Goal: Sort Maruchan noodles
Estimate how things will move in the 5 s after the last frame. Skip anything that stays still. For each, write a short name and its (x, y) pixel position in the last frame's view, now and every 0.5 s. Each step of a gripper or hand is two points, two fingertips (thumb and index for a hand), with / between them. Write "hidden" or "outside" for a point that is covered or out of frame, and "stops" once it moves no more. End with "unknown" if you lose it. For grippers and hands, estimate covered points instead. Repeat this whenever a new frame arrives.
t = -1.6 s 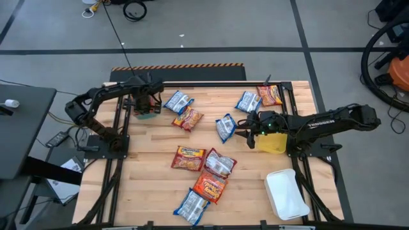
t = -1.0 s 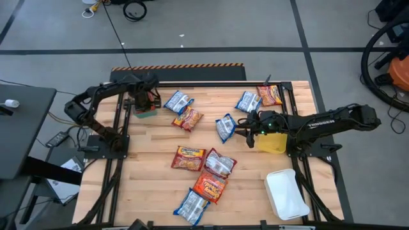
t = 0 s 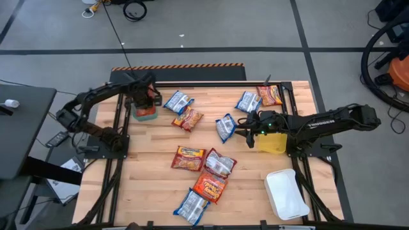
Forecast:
green plastic container: (144, 105) (144, 105) (144, 106) (142, 110) (142, 113) (142, 113) (142, 113) (142, 113) (144, 119) (147, 122) (148, 127)
orange noodle packet: (144, 107) (144, 107) (143, 108) (141, 113) (141, 116) (141, 116) (141, 116) (141, 116) (143, 123) (144, 129) (141, 136)
orange noodle packet: (143, 101) (142, 101) (142, 101) (141, 106) (141, 110) (141, 110) (141, 110) (141, 110) (142, 117) (145, 123) (143, 130)
orange noodle packet: (143, 91) (141, 90) (140, 90) (140, 95) (141, 98) (141, 98) (141, 98) (141, 98) (142, 106) (146, 113) (145, 124)
operator's hand: outside outside (117, 210)/(132, 209) (114, 220)/(130, 222) outside outside outside outside outside outside outside
robot's left gripper: (147, 108)/(151, 108) (140, 71)/(147, 70) (139, 76)/(143, 76) (142, 91)/(143, 91) (148, 97)/(149, 97) (143, 107)/(143, 107) (143, 90)/(148, 92) (140, 90)/(145, 94) (141, 100)/(142, 101) (146, 107)/(146, 107) (143, 123)/(143, 123)
robot's right gripper: (234, 132)/(235, 128) (235, 126)/(237, 122) (235, 127)/(237, 123) (235, 128)/(237, 124) (233, 129)/(235, 125) (213, 122)/(214, 117) (212, 131)/(213, 125) (212, 131)/(213, 126) (213, 132)/(214, 127) (213, 135)/(214, 129) (214, 142)/(215, 136)

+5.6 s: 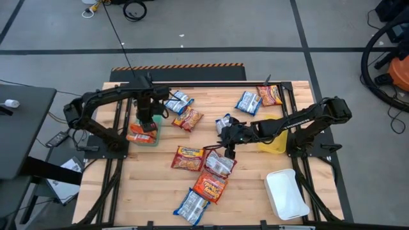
orange noodle packet: (210, 187) (210, 187) (210, 187) (210, 187) (210, 187) (215, 187) (217, 189) (219, 191) (213, 183) (182, 145) (146, 104)
robot's left gripper: (144, 127)/(145, 129) (155, 123)/(157, 126) (191, 146)/(190, 151) (196, 179)/(198, 182) (192, 187)/(199, 194) (199, 183)/(206, 188) (205, 182)/(210, 185) (208, 185)/(209, 185) (205, 181)/(205, 181) (174, 124)/(174, 124) (141, 94)/(141, 94)
robot's right gripper: (217, 142)/(218, 137) (219, 142)/(219, 136) (231, 143)/(231, 137) (244, 160)/(243, 154) (249, 169)/(248, 163) (250, 169)/(249, 163) (248, 166)/(247, 160) (247, 165)/(246, 159) (245, 164)/(244, 158) (240, 158)/(239, 151) (230, 144)/(231, 137)

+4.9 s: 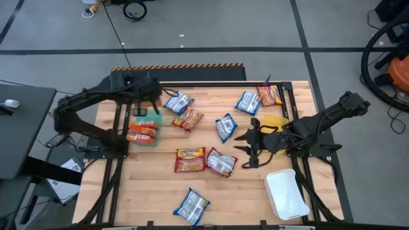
orange noodle packet: (146, 102) (144, 112) (148, 119) stops
dark red and white noodle packet: (221, 162) (221, 162) (221, 162) (221, 162) (221, 162) (222, 163) (226, 165) (228, 166) (230, 167) (229, 142) (263, 126)
robot's left gripper: (145, 92)/(145, 92) (144, 104)/(144, 104) (142, 121)/(142, 123) (155, 121)/(157, 125) (179, 147)/(179, 152) (177, 133)/(179, 138) (163, 122)/(163, 128) (161, 126)/(161, 133) (151, 121)/(151, 127) (146, 116)/(146, 123) (146, 114)/(146, 120)
robot's right gripper: (233, 147)/(234, 140) (220, 143)/(222, 137) (216, 149)/(217, 142) (209, 160)/(208, 152) (213, 162)/(212, 153) (210, 162)/(207, 154) (220, 163)/(217, 156) (218, 163)/(214, 156) (219, 163)/(218, 161) (225, 144)/(225, 144) (268, 116)/(268, 116)

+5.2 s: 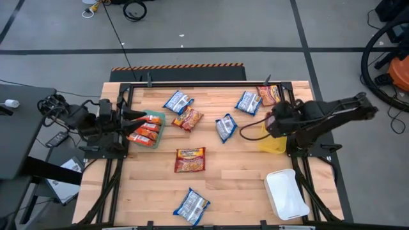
red and yellow noodle packet: (190, 160) (190, 160) (190, 160) (190, 160) (190, 160) (190, 160) (190, 160) (190, 160) (190, 158) (205, 150) (252, 130)
robot's left gripper: (148, 115)/(148, 121) (154, 119)/(154, 125) (165, 130)/(165, 136) (165, 151)/(165, 156) (161, 156)/(161, 161) (169, 153)/(169, 158) (165, 164)/(166, 168) (167, 160)/(169, 164) (177, 159)/(178, 164) (179, 152)/(180, 157) (175, 132)/(176, 137)
robot's right gripper: (277, 117)/(277, 117) (276, 114)/(276, 114) (277, 107)/(277, 107) (274, 111)/(276, 110) (268, 109)/(275, 105) (218, 137)/(221, 129) (205, 160)/(210, 155) (201, 161)/(209, 159) (191, 160)/(198, 160) (199, 155)/(199, 155) (255, 132)/(256, 132)

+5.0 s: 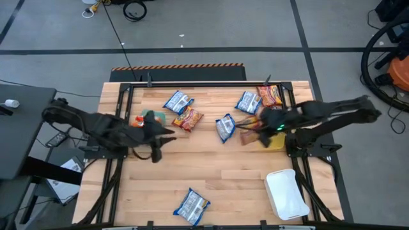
dark red and white noodle packet: (274, 117) (274, 117) (274, 114) (273, 112) (273, 109) stops
red and yellow noodle packet: (252, 130) (279, 121) (279, 118) (275, 118) (274, 118) (272, 120) (270, 126) stops
red and orange noodle packet: (188, 119) (188, 119) (188, 119) (188, 119) (188, 119) (188, 119) (188, 119) (188, 119) (189, 118) (207, 114) (238, 107)
yellow plastic container: (272, 132) (272, 132) (272, 128) (272, 125) stops
robot's left gripper: (175, 132)/(176, 137) (176, 119)/(177, 125) (179, 119)/(180, 125) (170, 125)/(171, 130) (166, 123)/(167, 127) (164, 120)/(166, 124) (163, 121)/(165, 125) (154, 118)/(156, 123) (154, 123)/(155, 128) (154, 123)/(155, 128) (160, 120)/(161, 125)
robot's right gripper: (255, 132)/(256, 132) (282, 128)/(282, 127) (278, 127)/(278, 126) (276, 121)/(275, 115) (277, 111)/(279, 104) (277, 105)/(280, 98) (231, 115)/(233, 108) (188, 133)/(190, 125) (185, 131)/(186, 124) (189, 123)/(190, 123) (234, 112)/(234, 112)

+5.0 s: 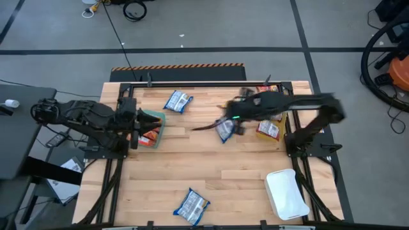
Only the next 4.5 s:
dark red and white noodle packet: (274, 108) (274, 109) (274, 111) (274, 114) (273, 116) (273, 116) (274, 116) (275, 117) (275, 114) (275, 113)
red and yellow noodle packet: (269, 129) (269, 129) (269, 129) (270, 129) (270, 129) (270, 129) (271, 128) (273, 126) (273, 121) (272, 120)
red and orange noodle packet: (238, 107) (262, 108) (276, 108) stops
robot's left gripper: (160, 120)/(161, 125) (177, 114)/(178, 119) (181, 113)/(182, 118) (173, 104)/(175, 109) (159, 99)/(161, 104) (170, 108)/(171, 114) (170, 110)/(171, 116) (170, 114)/(171, 120) (169, 113)/(170, 118) (162, 109)/(163, 114)
robot's right gripper: (234, 112)/(234, 112) (269, 114)/(269, 114) (270, 118)/(270, 117) (277, 118)/(279, 114) (276, 119)/(280, 112) (269, 137)/(272, 130) (268, 136)/(270, 132) (280, 128)/(280, 128) (274, 115)/(274, 114) (274, 113)/(277, 107)

